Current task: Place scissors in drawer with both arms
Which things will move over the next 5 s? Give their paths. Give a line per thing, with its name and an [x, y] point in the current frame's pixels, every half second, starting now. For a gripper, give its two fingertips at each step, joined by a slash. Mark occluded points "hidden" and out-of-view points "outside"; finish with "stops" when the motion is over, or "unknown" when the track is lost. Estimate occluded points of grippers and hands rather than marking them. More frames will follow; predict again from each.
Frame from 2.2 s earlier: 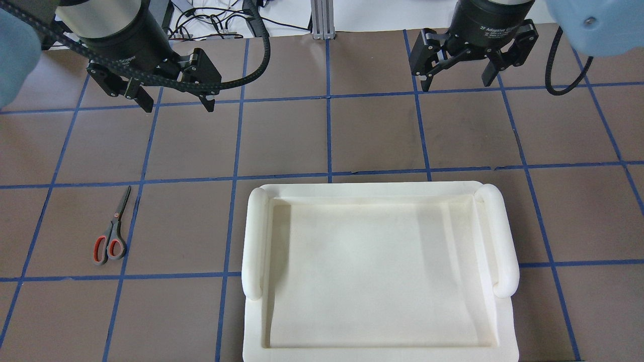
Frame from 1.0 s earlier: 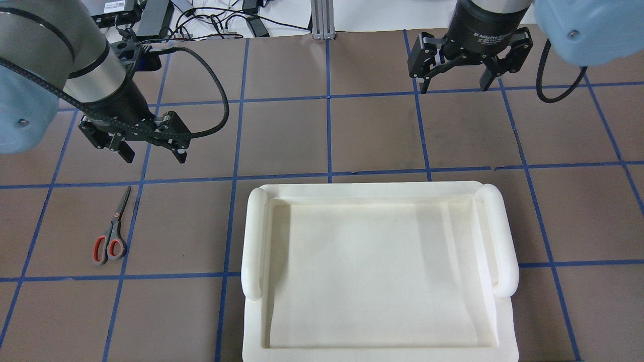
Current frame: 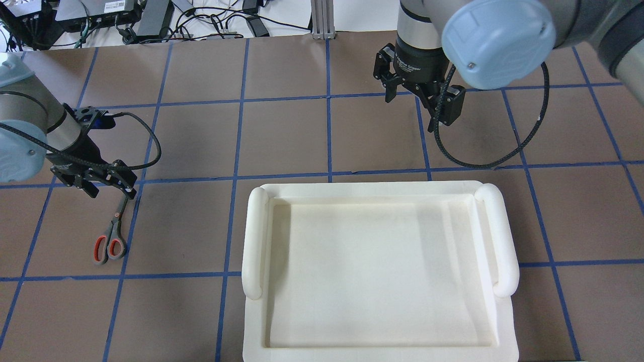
scissors with red and grey handles: [113, 231] [113, 231] [113, 231] [113, 231] [111, 231] [112, 231] [113, 231] [107, 223] [102, 204] [88, 182] [102, 153]
robot's left gripper: [98, 196]/[134, 197] [101, 211]/[132, 210] [106, 220]/[137, 219] [102, 225]/[131, 224] [102, 229]/[121, 229] [106, 228]/[123, 228] [109, 229]/[122, 228] [105, 223]/[117, 222] [99, 201]/[111, 201] [84, 175]/[100, 175] [82, 151]/[101, 149]
robot's right gripper: [393, 101]/[431, 128] [374, 122]/[399, 153] [353, 136]/[369, 167] [344, 148]/[356, 178] [346, 157]/[356, 186] [349, 165]/[358, 193] [352, 172]/[361, 200] [353, 175]/[362, 202] [353, 177]/[361, 203] [353, 182]/[363, 208] [349, 173]/[361, 200]

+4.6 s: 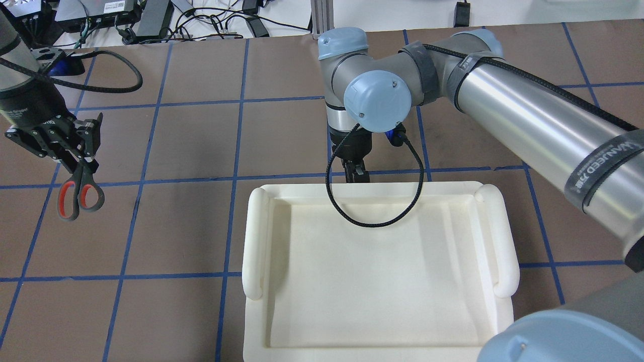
scissors with red and grey handles: [84, 177] [107, 147] [134, 127] [149, 119] [152, 121] [155, 121] stops
wooden drawer with white handle: hidden hidden hidden [359, 214] [357, 205] [356, 198] [356, 190] [356, 183] [355, 177] [356, 173] [358, 170]
robot's left gripper: [79, 171]/[96, 171] [94, 141]/[113, 140] [135, 106]/[153, 106] [140, 108]/[158, 109] [142, 111]/[160, 112] [145, 111]/[163, 111] stops
robot's right gripper: [353, 182]/[362, 208] [349, 171]/[361, 197] [345, 160]/[359, 187] [343, 151]/[358, 178] [341, 141]/[355, 168] [341, 133]/[355, 160] [340, 124]/[355, 151] [340, 117]/[354, 143] [341, 110]/[357, 136] [345, 105]/[361, 131] [349, 101]/[365, 126]

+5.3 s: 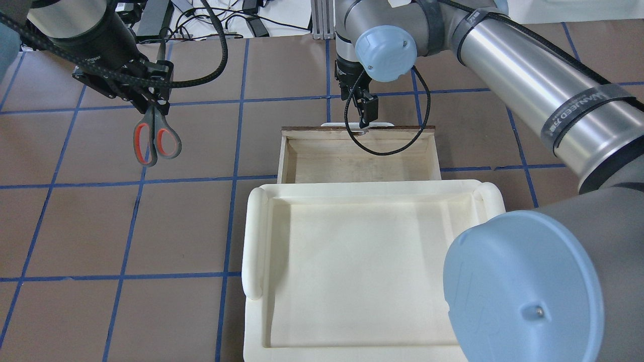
scissors with red and grey handles: [158, 121] [157, 121] [153, 124] [148, 128] [145, 132] [160, 130] [180, 126] [236, 131] [295, 137] [330, 152] [344, 164]
robot's left gripper: [149, 110]/[166, 110] [148, 110]/[166, 110] [148, 112]/[166, 114] [149, 117]/[163, 123] [147, 122]/[156, 133] [164, 121]/[166, 136] [184, 118]/[183, 132] [226, 123]/[225, 137] [291, 129]/[290, 143] [331, 144]/[331, 158] [345, 158]/[345, 172]
robot's right gripper: [348, 99]/[365, 125] [347, 97]/[364, 123] [349, 80]/[373, 106] [367, 61]/[407, 79] [399, 62]/[448, 65] [413, 75]/[466, 75] [417, 75]/[472, 74] [411, 74]/[465, 76] [412, 76]/[466, 77] [414, 82]/[467, 83] [433, 78]/[486, 78]

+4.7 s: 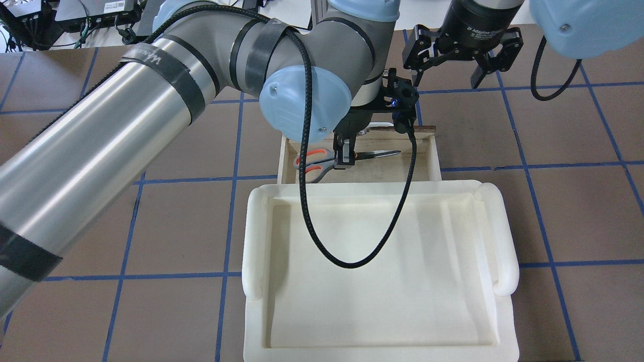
scissors with red and grey handles: [341, 161] [347, 166] [351, 169] [352, 175] [355, 182] stops
robot's left gripper: [339, 153]/[339, 166] [347, 161]/[347, 174] [350, 164]/[351, 177] [350, 169]/[351, 182] [353, 173]/[354, 187] [354, 166]/[356, 192] [354, 138]/[366, 163] [320, 98]/[352, 115] [280, 101]/[330, 111] [224, 107]/[278, 113] [139, 91]/[198, 91]
robot's right gripper: [418, 81]/[471, 83] [445, 75]/[498, 76] [449, 78]/[502, 78] [450, 79]/[503, 80] [449, 79]/[503, 80] [449, 80]/[502, 81] [448, 81]/[501, 81] [452, 84]/[507, 83] [444, 92]/[501, 90] [441, 94]/[497, 93] [438, 99]/[494, 97]

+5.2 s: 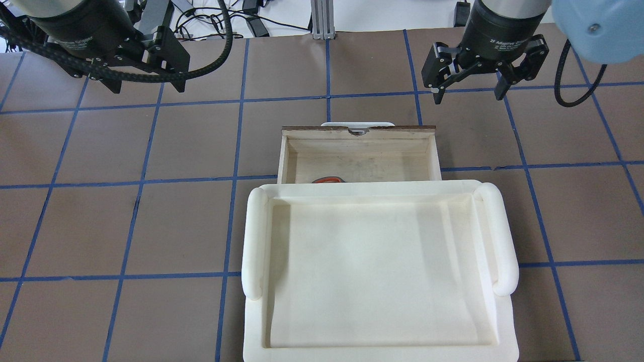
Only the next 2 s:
robot's left gripper: [124, 89]/[182, 87] [117, 94]/[173, 90] [119, 103]/[175, 98] [118, 112]/[174, 108] [117, 113]/[173, 109]

